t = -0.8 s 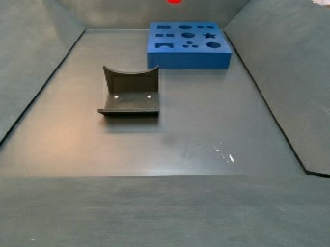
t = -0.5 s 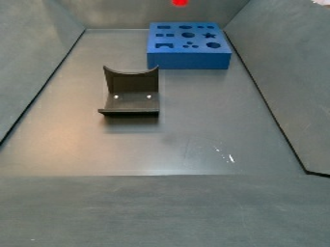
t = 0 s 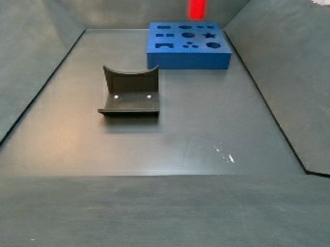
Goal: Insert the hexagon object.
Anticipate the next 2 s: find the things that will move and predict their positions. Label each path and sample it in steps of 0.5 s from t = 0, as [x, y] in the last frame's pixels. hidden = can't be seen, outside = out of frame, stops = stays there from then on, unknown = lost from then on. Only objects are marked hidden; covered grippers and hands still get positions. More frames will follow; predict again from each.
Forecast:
red hexagonal peg: [197, 9] [215, 20] [218, 23] stops

